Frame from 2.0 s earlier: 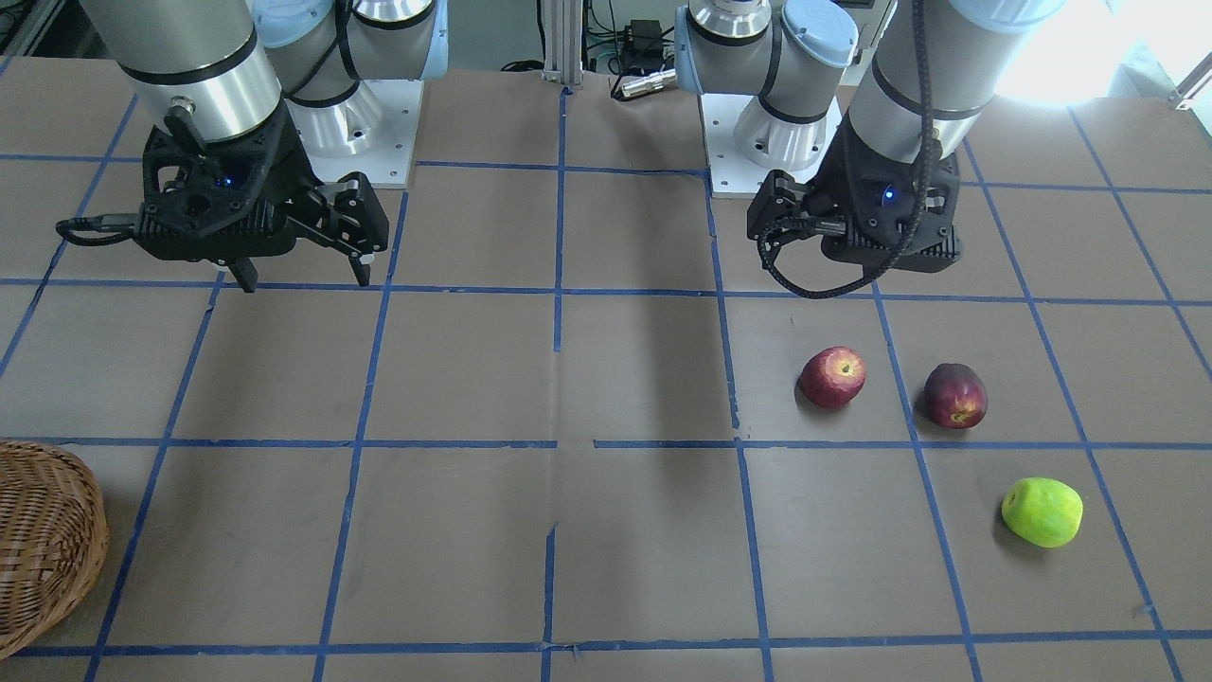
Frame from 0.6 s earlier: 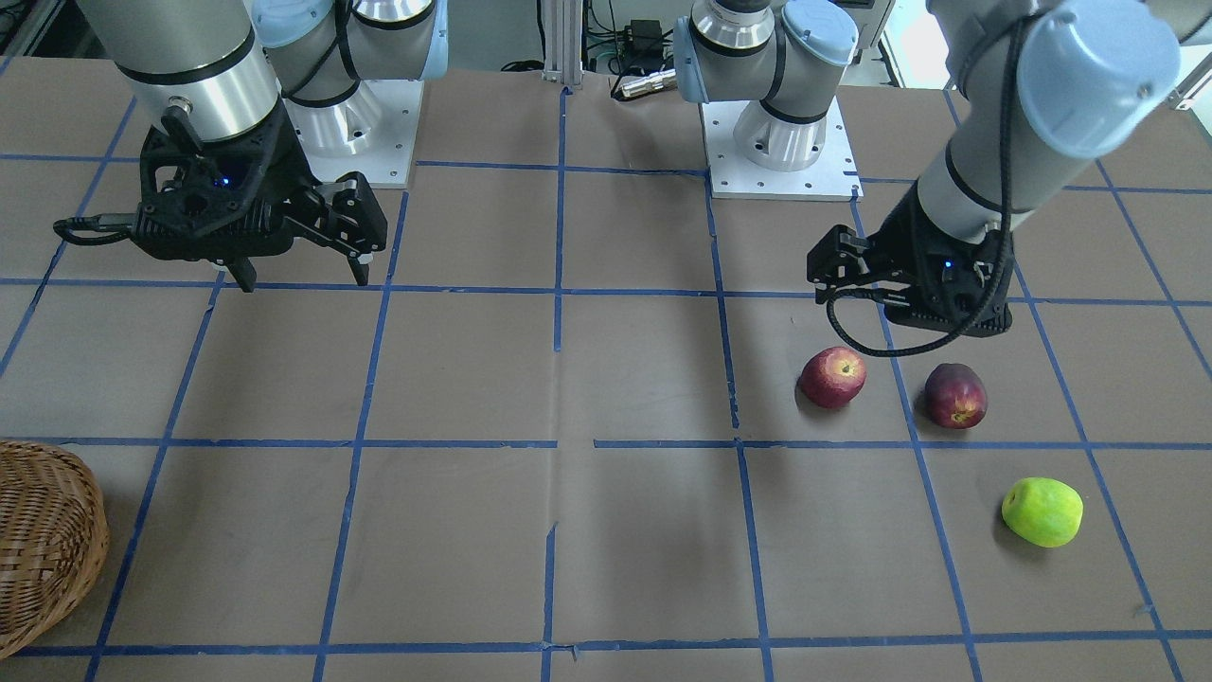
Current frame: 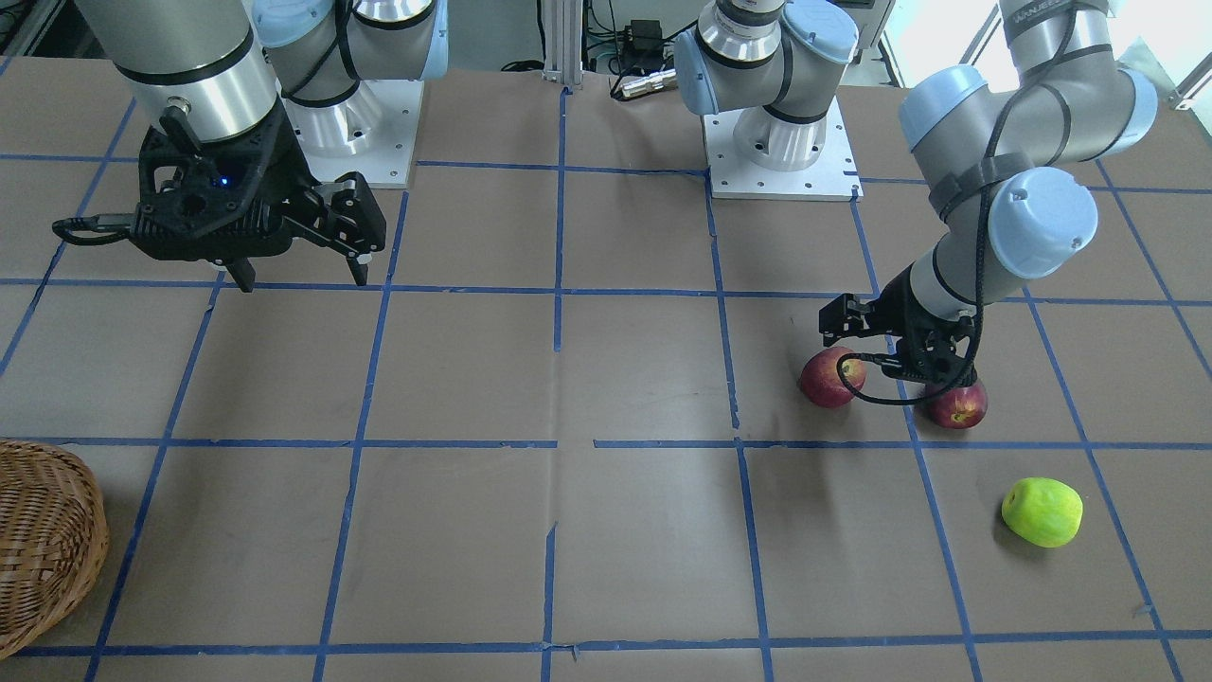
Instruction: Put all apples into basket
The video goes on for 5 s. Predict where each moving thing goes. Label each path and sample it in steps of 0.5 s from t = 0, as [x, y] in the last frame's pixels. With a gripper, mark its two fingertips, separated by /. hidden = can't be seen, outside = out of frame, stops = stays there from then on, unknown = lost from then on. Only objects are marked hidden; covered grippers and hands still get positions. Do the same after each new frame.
red apple: [831, 377] [819, 380] [806, 384] [778, 388] [656, 398] [551, 408] [552, 412] [552, 416] [553, 419] [553, 419] [508, 432]
robot's left gripper: [895, 350]/[828, 340] [864, 366]/[804, 357] [856, 368]/[803, 360] [796, 375]/[746, 365] [629, 376]/[576, 370] [600, 381]/[533, 374] [760, 405]/[692, 393] [977, 405]/[909, 385] [1023, 384]/[961, 362] [993, 395]/[937, 375] [980, 410]/[929, 392]
robot's right gripper: [362, 281]/[260, 286] [364, 279]/[261, 285] [362, 279]/[259, 285] [360, 279]/[258, 284] [363, 273]/[261, 278] [363, 270]/[261, 275] [379, 277]/[280, 282] [510, 374]/[429, 372] [580, 415]/[511, 413] [584, 411]/[519, 409] [575, 429]/[520, 429]

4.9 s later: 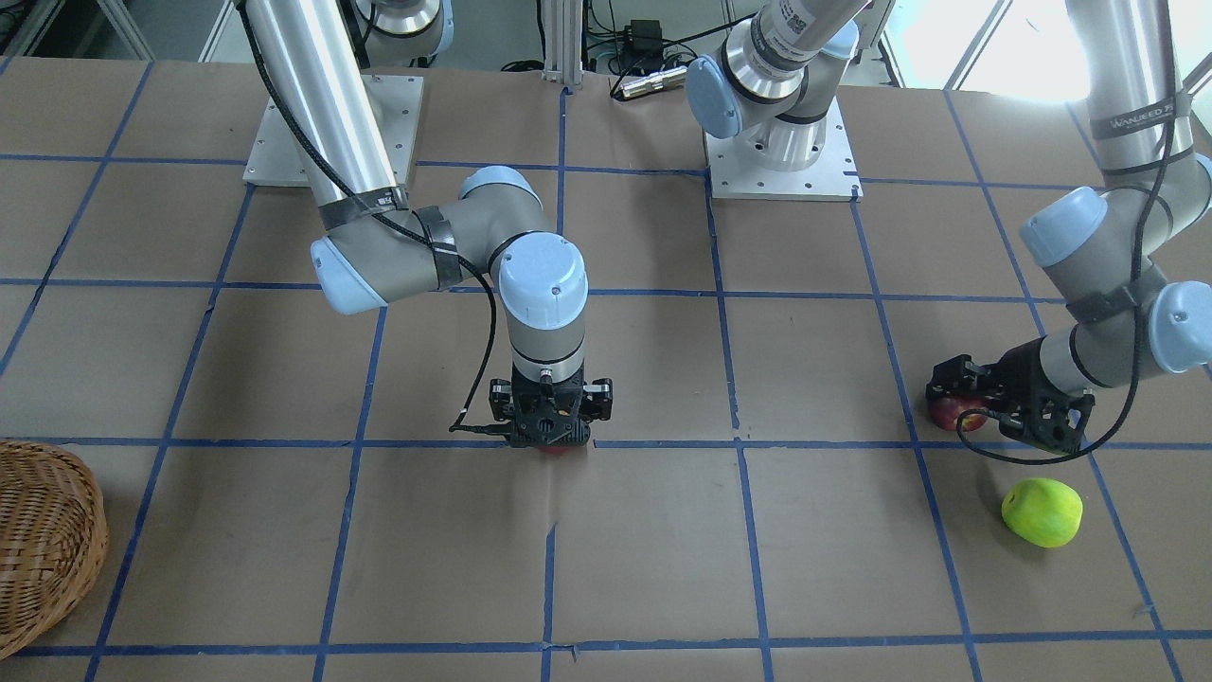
red apple: [553, 419] [396, 467] [217, 491] [36, 511] hidden hidden hidden [2, 585] stops
dark purple-red apple: [954, 396] [920, 399] [766, 397] [593, 394] [562, 400] [555, 405] [555, 405] [555, 405] [561, 408] [567, 410] [433, 440]
green apple: [1042, 511] [1042, 511] [1042, 511] [1042, 511] [1042, 511] [1042, 511] [1042, 511] [1042, 511] [1041, 512] [1040, 513] [966, 494]
robot's left gripper: [979, 408]/[926, 389] [955, 405]/[904, 389] [774, 391]/[718, 385] [609, 386]/[553, 391] [590, 400]/[525, 409] [717, 417]/[648, 419] [908, 427]/[840, 417] [1051, 450]/[979, 429] [1097, 498]/[1024, 469] [1066, 512]/[1006, 486] [1039, 505]/[987, 481]
robot's right gripper: [584, 423]/[524, 423] [464, 464]/[403, 458] [162, 500]/[92, 493] [62, 512]/outside [36, 521]/outside [148, 492]/[57, 493] [439, 444]/[360, 439] [583, 394]/[511, 394] [600, 386]/[537, 406] [600, 401]/[541, 422] [567, 425]/[511, 439]

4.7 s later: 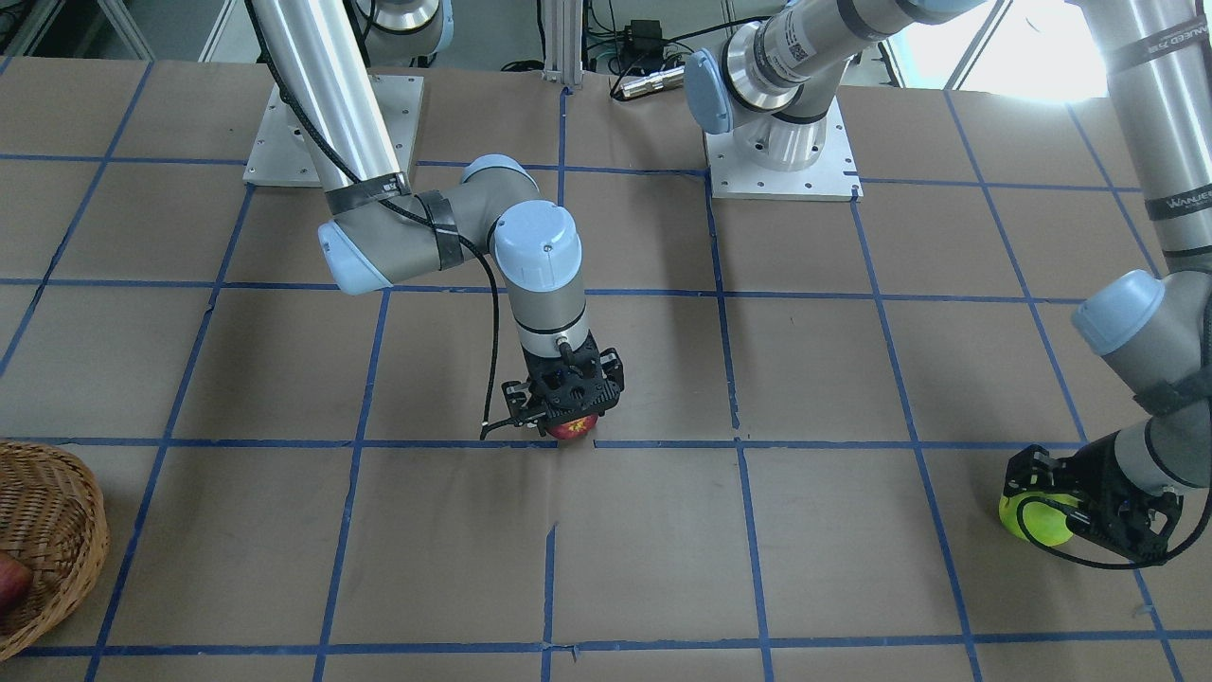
dark purple-red apple: [570, 411] [330, 461] [90, 511] hidden hidden hidden hidden hidden hidden hidden hidden
green apple: [1040, 513] [910, 479] [781, 445] [681, 438] [592, 441] [542, 442] [542, 440] [542, 439] [542, 439] [533, 447] [521, 457]
robot's left gripper: [1061, 513]/[1005, 488] [999, 486]/[948, 463] [835, 440]/[783, 425] [633, 422]/[579, 422] [567, 429]/[503, 438] [625, 426]/[553, 433] [796, 395]/[715, 387] [871, 350]/[780, 337] [879, 341]/[787, 328] stops
robot's right gripper: [597, 409]/[545, 426] [480, 456]/[417, 463] [170, 513]/[97, 509] outside outside [45, 521]/outside [313, 459]/[229, 465] [514, 423]/[439, 423] [582, 432]/[512, 432] [583, 427]/[520, 434] [554, 440]/[497, 444]

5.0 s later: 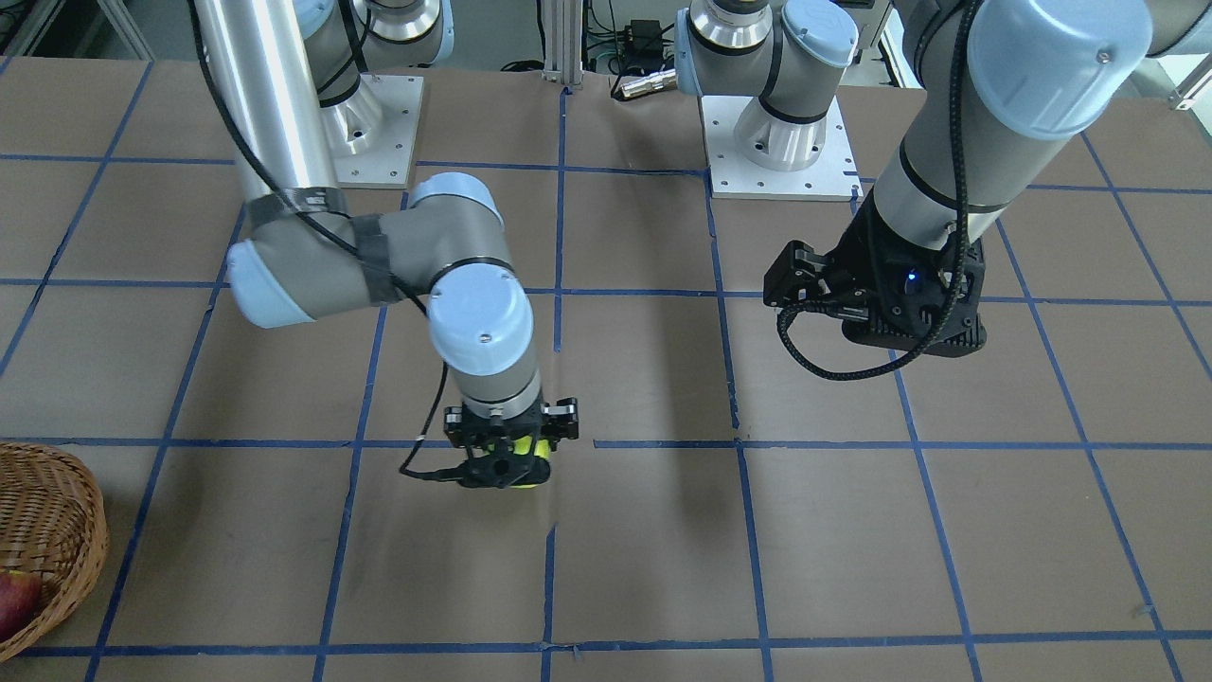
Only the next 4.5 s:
green apple: [521, 457] [260, 495] [0, 534] hidden hidden hidden [4, 500] stops
robot's left gripper: [876, 338]/[784, 325] [877, 340]/[785, 328] [877, 338]/[785, 326] [877, 339]/[785, 327] [877, 339]/[785, 327] [877, 340]/[784, 328] [876, 335]/[784, 323] [874, 335]/[782, 323] [876, 322]/[784, 310] [889, 298]/[794, 286]
robot's right gripper: [554, 440]/[497, 444] [312, 501]/[248, 492] [33, 526]/outside outside outside outside [242, 291]/[144, 276] [359, 291]/[262, 277] [358, 290]/[260, 288] [344, 277]/[246, 273]

